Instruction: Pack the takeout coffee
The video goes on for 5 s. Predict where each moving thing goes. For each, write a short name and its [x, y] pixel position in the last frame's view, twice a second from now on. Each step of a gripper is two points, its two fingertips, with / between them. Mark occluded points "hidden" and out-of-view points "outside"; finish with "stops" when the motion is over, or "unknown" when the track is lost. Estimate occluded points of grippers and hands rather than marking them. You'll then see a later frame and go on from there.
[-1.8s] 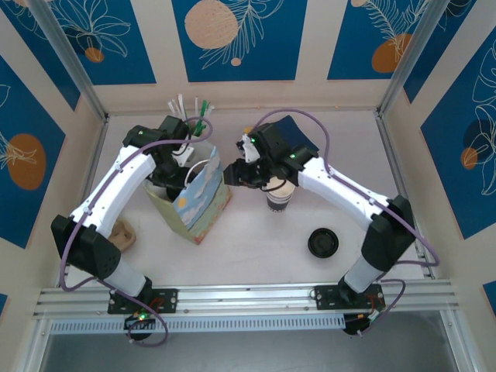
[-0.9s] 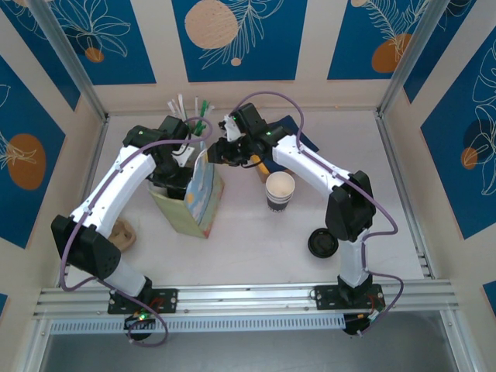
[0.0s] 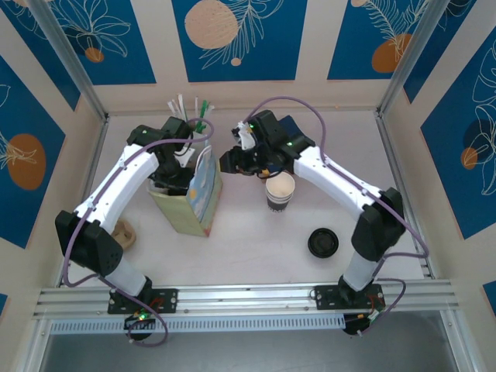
robot's right gripper: [220, 169]/[227, 170] [237, 180]/[244, 180] [246, 188]/[254, 188] [251, 191]/[259, 191] [250, 192]/[258, 192] [250, 193]/[259, 193] stops

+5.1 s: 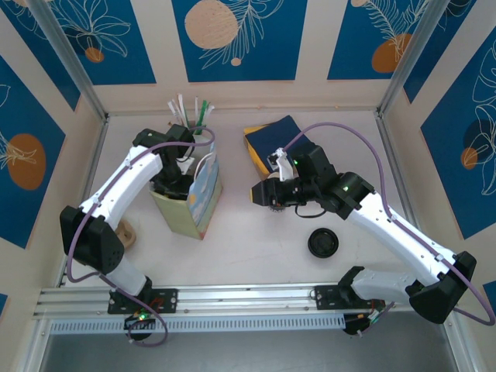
robot's right gripper: [251, 196]/[259, 196] [251, 196]/[259, 196] [251, 196]/[259, 196] [251, 197]/[259, 197] [251, 197]/[259, 197] [249, 197]/[261, 197] [248, 194]/[270, 195] stops

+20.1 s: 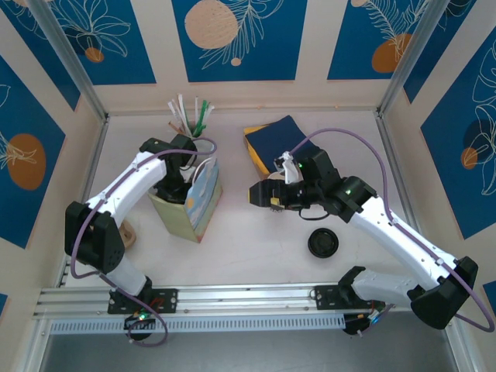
robot's right gripper: [250, 197]/[271, 199] [250, 198]/[271, 200] [250, 198]/[271, 200] [250, 198]/[271, 200] [249, 199]/[270, 201] [247, 202]/[269, 203] [244, 206]/[265, 206] [244, 199]/[266, 198] stops

